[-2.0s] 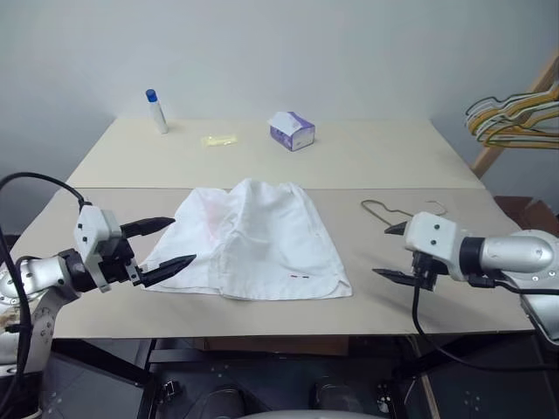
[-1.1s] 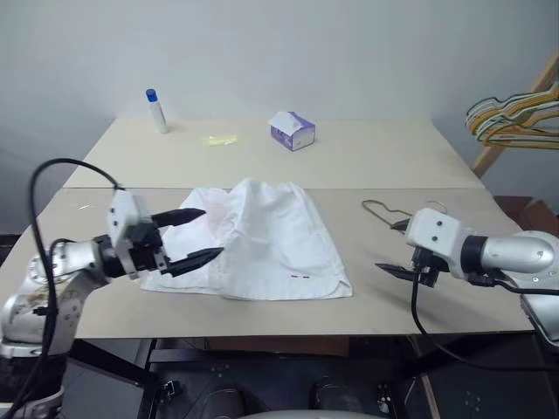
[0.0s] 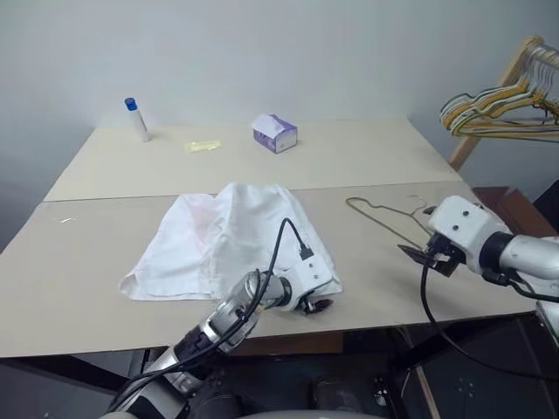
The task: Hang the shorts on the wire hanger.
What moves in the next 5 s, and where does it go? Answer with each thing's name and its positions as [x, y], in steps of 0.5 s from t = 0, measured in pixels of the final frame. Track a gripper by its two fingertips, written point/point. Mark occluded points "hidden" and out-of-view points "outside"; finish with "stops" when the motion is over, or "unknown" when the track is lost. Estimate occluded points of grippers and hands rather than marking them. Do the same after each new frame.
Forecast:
white shorts: [234, 247] [232, 247] [220, 247] [220, 247] [211, 247] [212, 245] [253, 217] [266, 229] [272, 256] [262, 74] [264, 194]
green wire hanger: [406, 224] [404, 223] [404, 223] [412, 227] [412, 227] [418, 230] [421, 230] [404, 222] [421, 230] [415, 222] [396, 218]
left gripper: [320, 269]/[334, 302] [325, 273]/[328, 278] [267, 277]/[270, 281] [208, 271]/[212, 277] [196, 273]/[201, 279] [191, 265]/[196, 271] [240, 201]/[243, 204] [210, 241]/[213, 246] [194, 287]/[197, 292] [169, 0]/[175, 6] [183, 213]/[184, 217]
right gripper: [423, 211]/[397, 245] [421, 209]/[395, 244] [370, 208]/[356, 244] [325, 222]/[326, 254] [287, 221]/[297, 251] [297, 232]/[298, 237] [356, 191]/[355, 196] [359, 248]/[359, 253] [351, 283]/[351, 288] [349, 9]/[348, 14] [331, 210]/[331, 216]

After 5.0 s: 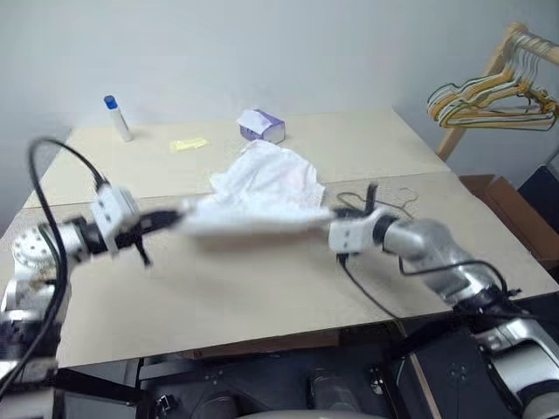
white shorts: [264, 194] [257, 240] [254, 261] [251, 264] [245, 266] [247, 262] [253, 254] [256, 251] [253, 259] [246, 263] [244, 264]
green wire hanger: [396, 218] [412, 226] [418, 228] [416, 227] [409, 224] [414, 221] [425, 216] [430, 216] [405, 158] [348, 130] [339, 132]
left gripper: [183, 213]/[184, 217] [181, 289]/[184, 294] [168, 298]/[160, 331] [194, 226]/[198, 270] [230, 190]/[240, 232] [239, 190]/[251, 229] [242, 197]/[254, 236] [242, 197]/[256, 237] [261, 160]/[290, 177] [280, 114]/[315, 117] [281, 111]/[304, 114]
right gripper: [331, 210]/[331, 216] [330, 272]/[331, 277] [334, 276]/[342, 303] [390, 220]/[375, 250] [418, 192]/[394, 215] [418, 200]/[399, 218] [410, 213]/[399, 222] [412, 216]/[410, 219] [387, 158]/[385, 162] [331, 149]/[328, 153] [322, 152]/[318, 157]

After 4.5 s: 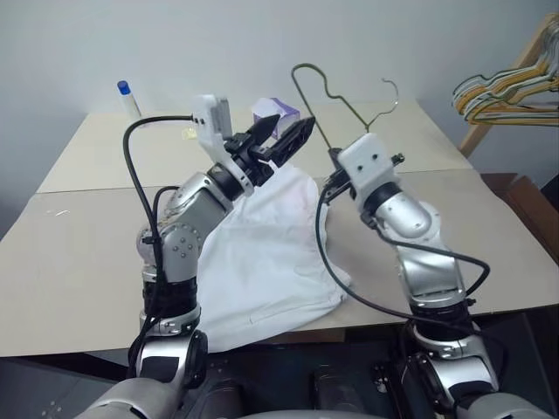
white shorts: [246, 263] [244, 264] [241, 265] [239, 266] [237, 267] [236, 268] [236, 268] [236, 268] [236, 268] [242, 264] [244, 263]
green wire hanger: [348, 130] [339, 132] [330, 135] [317, 129] [268, 111] [246, 113] [250, 110] [252, 109] [301, 58] [378, 194] [378, 220]
left gripper: [280, 114]/[315, 117] [281, 111]/[304, 114] [282, 108]/[292, 112] [274, 99]/[277, 102] [211, 72]/[214, 76] [163, 61]/[164, 67] [167, 59]/[170, 65] [170, 58]/[173, 65] [218, 128]/[221, 145] [226, 203]/[233, 241] [231, 214]/[237, 253]
right gripper: [331, 149]/[328, 153] [322, 152]/[318, 157] [314, 155]/[307, 162] [313, 154]/[299, 171] [329, 170]/[314, 191] [312, 217]/[308, 229] [296, 219]/[294, 227] [282, 223]/[280, 227] [299, 183]/[297, 188] [380, 263]/[378, 266] [388, 285]/[386, 288]

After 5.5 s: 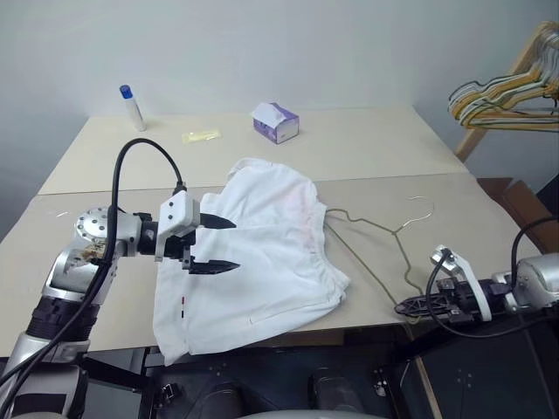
white shorts: [245, 262] [247, 261] [249, 260] [251, 259] [263, 243] [251, 249] [239, 256] [238, 258] [237, 258] [234, 258] [229, 254]
green wire hanger: [378, 247] [363, 241] [352, 232] [338, 223] [342, 187] [315, 189] [288, 190] [283, 194] [279, 192] [273, 183] [266, 162]
left gripper: [237, 226]/[240, 265] [237, 224]/[242, 263] [237, 222]/[244, 260] [241, 221]/[247, 259] [241, 220]/[248, 258] [237, 179]/[241, 220] [233, 139]/[233, 182] [252, 168]/[246, 205] [245, 187]/[247, 192] [238, 178]/[242, 184] [229, 159]/[233, 165]
right gripper: [396, 306]/[394, 310] [387, 299]/[385, 302] [379, 287]/[377, 291] [362, 277]/[360, 280] [357, 245]/[355, 249] [345, 237]/[344, 241] [334, 229]/[332, 232] [333, 231]/[331, 235] [332, 230]/[330, 233] [336, 210]/[330, 223] [359, 185]/[340, 209]

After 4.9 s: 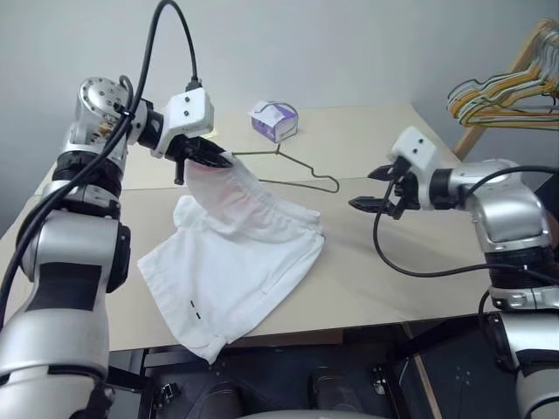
white shorts: [229, 254] [228, 254] [225, 252] [237, 247] [259, 241] [280, 234] [284, 231] [284, 233] [284, 235] [285, 235] [290, 227]
green wire hanger: [266, 162] [266, 160] [266, 157] [263, 156] [265, 161] [268, 165] [267, 167] [268, 167] [269, 168] [267, 166] [298, 157]
left gripper: [229, 159]/[233, 166] [229, 158]/[233, 164] [228, 156]/[232, 162] [223, 156]/[226, 161] [223, 159]/[227, 164] [224, 163]/[227, 168] [224, 165]/[227, 171] [225, 164]/[228, 170] [227, 165]/[230, 170] [231, 149]/[233, 170] [199, 71]/[221, 107]
right gripper: [367, 175]/[348, 203] [327, 221]/[307, 234] [317, 224]/[310, 230] [321, 213]/[319, 216] [329, 188]/[326, 192] [336, 163]/[333, 168] [327, 155]/[323, 163] [329, 152]/[321, 177] [327, 162]/[311, 186] [317, 174]/[308, 185] [338, 179]/[335, 184]

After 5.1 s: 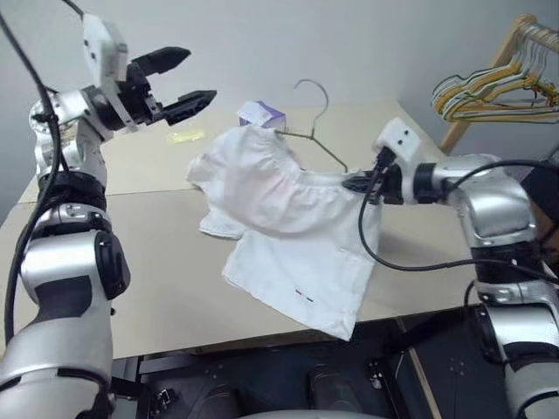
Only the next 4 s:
white shorts: [291, 225] [362, 226] [444, 211] [496, 211] [493, 217] [492, 219] [494, 221] [508, 237] [533, 275]
green wire hanger: [306, 155] [419, 150] [523, 142] hidden hidden hidden hidden hidden hidden
left gripper: [191, 52]/[218, 92] [223, 109]/[242, 153] [246, 110]/[263, 157] [252, 108]/[270, 159] [252, 111]/[271, 161] [252, 114]/[270, 164] [242, 123]/[262, 170] [199, 158]/[226, 190] [189, 187]/[218, 215]
right gripper: [344, 180]/[341, 184] [438, 186]/[435, 191] [511, 184]/[508, 189] outside outside outside outside [405, 107]/[380, 130] [356, 188]/[329, 211]

